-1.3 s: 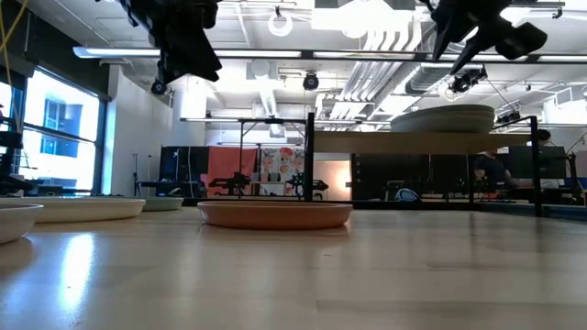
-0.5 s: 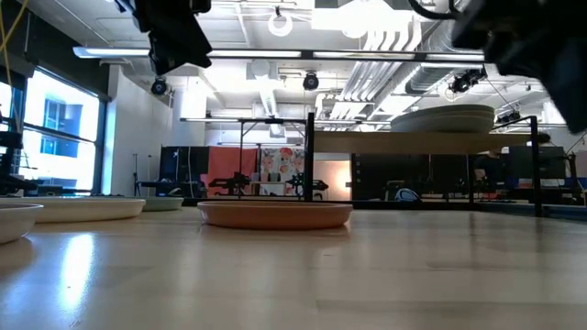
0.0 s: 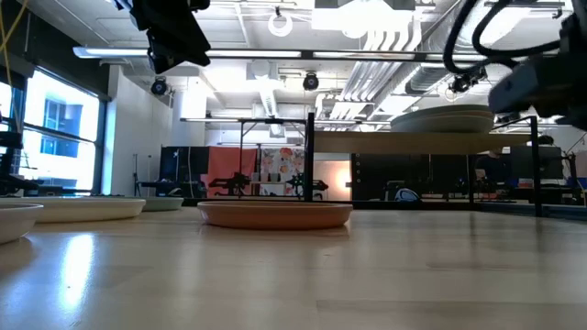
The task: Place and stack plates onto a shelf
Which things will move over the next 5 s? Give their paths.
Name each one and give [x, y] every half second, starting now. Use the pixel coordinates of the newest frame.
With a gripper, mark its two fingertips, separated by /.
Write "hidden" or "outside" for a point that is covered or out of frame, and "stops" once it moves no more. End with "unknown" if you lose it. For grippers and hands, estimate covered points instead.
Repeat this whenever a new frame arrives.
black plate: hidden hidden hidden [566, 103] [514, 75] [462, 48] [440, 68] [432, 93] [435, 102] [440, 107] [444, 111]
robot's left gripper: [208, 63]/[208, 52] [208, 63]/[208, 53] [207, 64]/[207, 54] [207, 64]/[207, 54] [208, 65]/[208, 55] [215, 75]/[217, 67] [219, 88]/[223, 83] [218, 95]/[222, 90] stops
robot's right gripper: outside outside outside [513, 45]/[513, 45] outside [418, 13]/[418, 13] [421, 57]/[421, 57] [413, 91]/[413, 91] [417, 96]/[417, 96] [417, 96]/[419, 96] [416, 89]/[422, 90]

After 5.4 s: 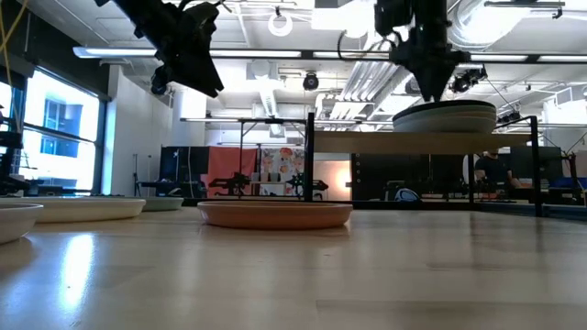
green plate: [154, 204] [154, 204] [154, 204] [154, 204] [154, 204] [154, 204] [155, 203] [160, 196] [183, 161] [229, 101] [268, 52]
robot's left gripper: [217, 95]/[222, 90] [217, 95]/[222, 90] [217, 95]/[222, 90] [200, 109]/[205, 105] [176, 147]/[182, 146] [161, 188]/[167, 189] [156, 207]/[162, 210] [164, 201]/[164, 201] [185, 154]/[185, 154] [224, 77]/[224, 77] [228, 62]/[228, 62]
robot's right gripper: [429, 104]/[436, 104] [447, 124]/[454, 123] [460, 124]/[467, 122] [420, 99]/[428, 100] [382, 78]/[388, 82] [383, 78]/[390, 82] [383, 78]/[390, 82] [383, 78]/[390, 82] [375, 75]/[383, 79] [348, 56]/[357, 63] [320, 29]/[329, 37]

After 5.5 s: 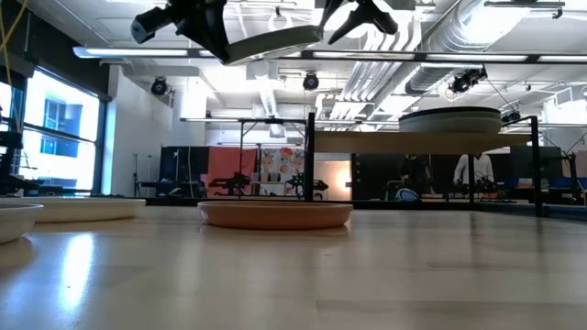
green plate: [272, 46] [282, 40] [286, 45] [293, 52] [316, 77] [334, 93] [352, 108] [359, 118] [359, 123] stops
robot's left gripper: [230, 59]/[230, 59] [239, 56]/[239, 56] [244, 59]/[242, 61] [248, 58]/[243, 63] [252, 52]/[249, 57] [250, 57]/[250, 61] [247, 66]/[247, 70] [244, 69]/[246, 73] [244, 69]/[246, 72] [237, 75]/[240, 77] [195, 98]/[198, 99]
robot's right gripper: [318, 34]/[327, 43] [318, 40]/[323, 44] [323, 43]/[323, 44] [331, 51]/[331, 52] [353, 73]/[353, 73] [376, 88]/[376, 88] [382, 104]/[382, 104] [382, 121]/[382, 121] [383, 128]/[384, 128] [375, 118]/[379, 121] [352, 83]/[356, 88]

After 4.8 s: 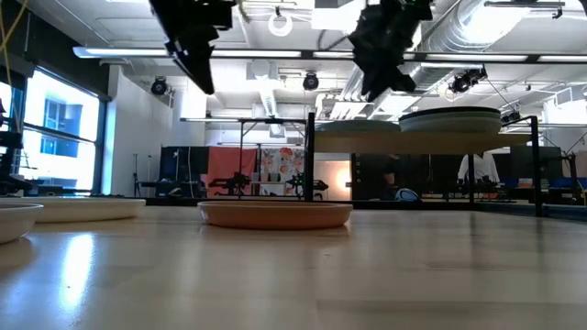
cream plate: [72, 209] [72, 209] [72, 209] [72, 209] [72, 209] [74, 207] [83, 200] [119, 169] [163, 132] [229, 79] [257, 62]
robot's left gripper: [210, 92]/[213, 93] [167, 104]/[171, 103] [136, 102]/[139, 99] [97, 152]/[100, 150] [62, 199]/[64, 199] [41, 219]/[40, 221] [46, 211]/[45, 211] [50, 199]/[50, 199] [125, 125]/[125, 125] [184, 86]/[184, 86] [216, 74]/[216, 74]
robot's right gripper: [363, 96]/[367, 100] [343, 70]/[347, 76] [334, 43]/[340, 50] [335, 33]/[342, 41] [323, 25]/[331, 33] [322, 26]/[330, 33] [321, 32]/[328, 39] [319, 48]/[326, 54] [306, 52]/[316, 61] [297, 51]/[309, 62] [299, 53]/[312, 63]

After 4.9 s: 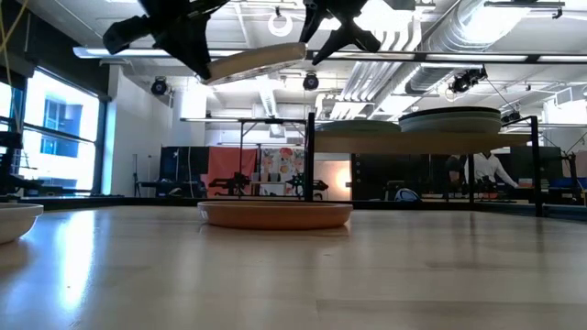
cream plate: [254, 63] [267, 59] [276, 68] [285, 82] [308, 91] [347, 105] [356, 111] [358, 113] [358, 118] stops
robot's left gripper: [211, 77]/[211, 77] [223, 72]/[223, 72] [235, 84]/[231, 88] [241, 58]/[238, 64] [242, 47]/[241, 51] [237, 59]/[238, 63] [235, 67]/[237, 70] [236, 67]/[237, 70] [234, 68]/[235, 72] [230, 73]/[231, 76] [213, 89]/[216, 91]
robot's right gripper: [299, 53]/[312, 63] [307, 59]/[308, 60] [313, 64]/[313, 64] [326, 80]/[327, 80] [341, 92]/[341, 92] [374, 106]/[375, 106] [386, 110]/[386, 110] [386, 113]/[386, 113] [385, 114]/[389, 116] [383, 107]/[389, 111] [371, 85]/[376, 92]

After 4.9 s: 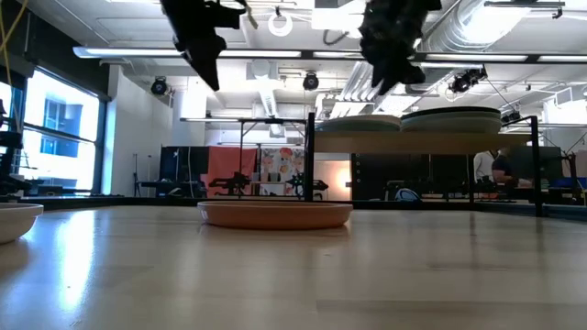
terracotta plate: [275, 214] [275, 214] [275, 214] [275, 214] [275, 214] [275, 214] [275, 214] [296, 210] [315, 177] [336, 96] [345, 62]
robot's left gripper: [216, 86]/[218, 89] [189, 98]/[191, 99] [168, 102]/[171, 102] [169, 99]/[171, 99] [172, 98]/[175, 98] [182, 97]/[185, 96] stops
robot's right gripper: [374, 88]/[379, 94] [355, 68]/[356, 78] [319, 45]/[316, 58] [321, 91]/[316, 98] [319, 141]/[313, 145] [321, 185]/[313, 185] [329, 220]/[321, 217] [319, 217]/[318, 217] [309, 157]/[309, 157] [318, 56]/[318, 56] [339, 48]/[339, 48]

